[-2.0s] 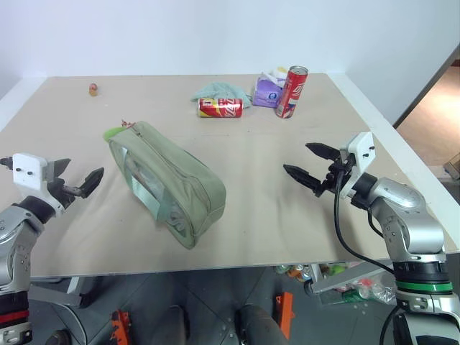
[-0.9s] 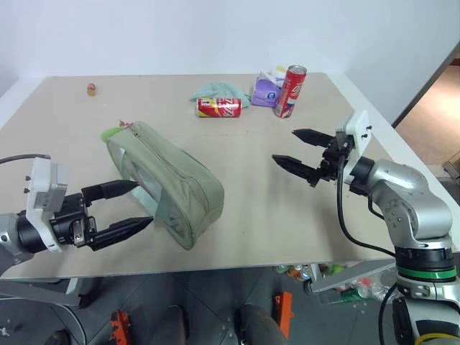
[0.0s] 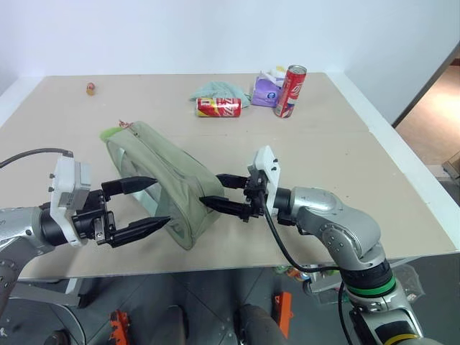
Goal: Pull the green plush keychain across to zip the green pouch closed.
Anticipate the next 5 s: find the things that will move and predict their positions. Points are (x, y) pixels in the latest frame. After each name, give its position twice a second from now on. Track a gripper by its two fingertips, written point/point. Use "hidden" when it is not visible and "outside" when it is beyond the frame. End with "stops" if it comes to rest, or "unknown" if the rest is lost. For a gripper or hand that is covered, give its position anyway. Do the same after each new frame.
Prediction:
green zippered pouch: (167, 183) (175, 181) (222, 169) (240, 163) (242, 166) (241, 166) (240, 167) (240, 167) (239, 168) (236, 172) (236, 178)
green plush keychain: (113, 135) (118, 138) (159, 144) (176, 143) (179, 144) (178, 144) (178, 142) (173, 154) (171, 155) (166, 161) (170, 163)
left gripper: (157, 180)/(171, 218) (163, 180)/(176, 218) (170, 177)/(183, 214) (175, 176)/(188, 212) (186, 173)/(198, 209) (189, 170)/(200, 206) (190, 168)/(203, 203) (190, 169)/(203, 203) (189, 172)/(202, 206) (190, 170)/(201, 206) (175, 144)/(190, 175)
right gripper: (214, 176)/(199, 199) (222, 181)/(218, 186) (277, 142)/(273, 151) (295, 111)/(283, 134) (309, 127)/(291, 154) (300, 148)/(283, 170) (290, 165)/(285, 170) (294, 160)/(289, 167) (291, 160)/(287, 166) (289, 158)/(285, 165) (290, 169)/(285, 176)

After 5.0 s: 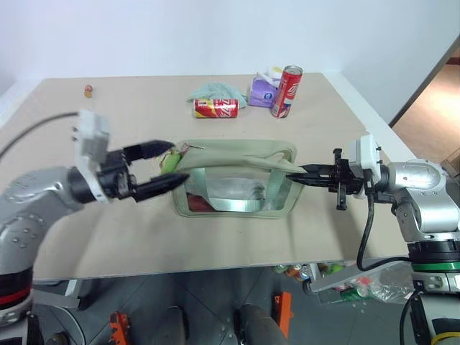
green plush keychain: (170, 163) (167, 166) (166, 166) (165, 158) (184, 151) (208, 142) (231, 133) (230, 141) (225, 144) stops
left gripper: (175, 144)/(190, 175) (144, 149)/(162, 177) (156, 153)/(172, 178) (162, 160)/(166, 165) (182, 152)/(185, 158) (205, 141)/(209, 148) (229, 131)/(233, 138) (214, 139)/(219, 151) (192, 141)/(199, 159) (163, 147)/(173, 166) (170, 157)/(181, 175)

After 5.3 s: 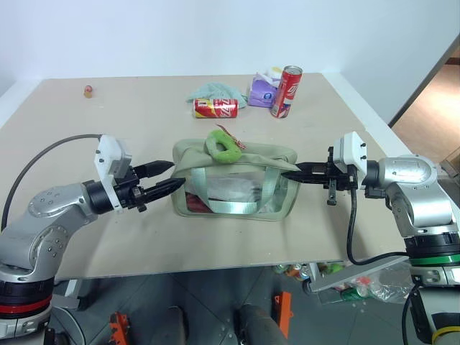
green zippered pouch: (234, 179) (238, 179) (241, 179) (249, 180) (252, 179) (252, 179) (254, 180) (256, 182) (255, 180) (251, 172) (244, 162)
green plush keychain: (224, 147) (226, 144) (229, 142) (235, 144) (239, 146) (242, 146) (245, 146) (248, 146) (255, 139) (272, 119) (299, 102)
left gripper: (175, 164)/(185, 180) (180, 167)/(187, 176) (185, 168)/(189, 172) (193, 170)/(196, 175) (195, 172)/(198, 176) (196, 170)/(200, 175) (197, 171)/(201, 176) (199, 172)/(202, 176) (198, 167)/(201, 171) (195, 153)/(198, 157) (188, 143)/(192, 146)
right gripper: (285, 167)/(281, 174) (290, 164)/(283, 179) (295, 154)/(285, 181) (256, 109)/(246, 158) (233, 135)/(225, 168) (242, 150)/(237, 158) (247, 146)/(242, 153) (251, 141)/(247, 149) (261, 132)/(256, 140) (278, 111)/(273, 119) (305, 94)/(300, 101)

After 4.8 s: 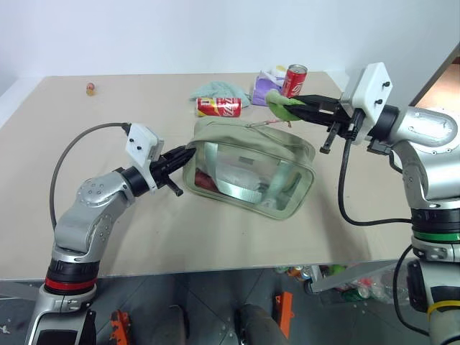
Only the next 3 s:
green zippered pouch: (248, 167) (237, 154) (235, 152) (232, 153) (229, 153) (227, 154) (226, 155)
green plush keychain: (282, 106) (325, 96) (327, 156) (303, 175) (290, 181) hidden (286, 183)
left gripper: (193, 145)/(196, 149) (182, 140)/(185, 143) (180, 138)/(183, 141) (178, 137)/(181, 140) (176, 138)/(180, 140) (171, 139)/(182, 145) (167, 141)/(188, 150)
right gripper: (288, 98)/(283, 106) (329, 88)/(324, 93) (327, 151)/(323, 155) (303, 170)/(299, 174) (288, 177)/(284, 181) (295, 166)/(282, 177) (310, 148)/(285, 169)

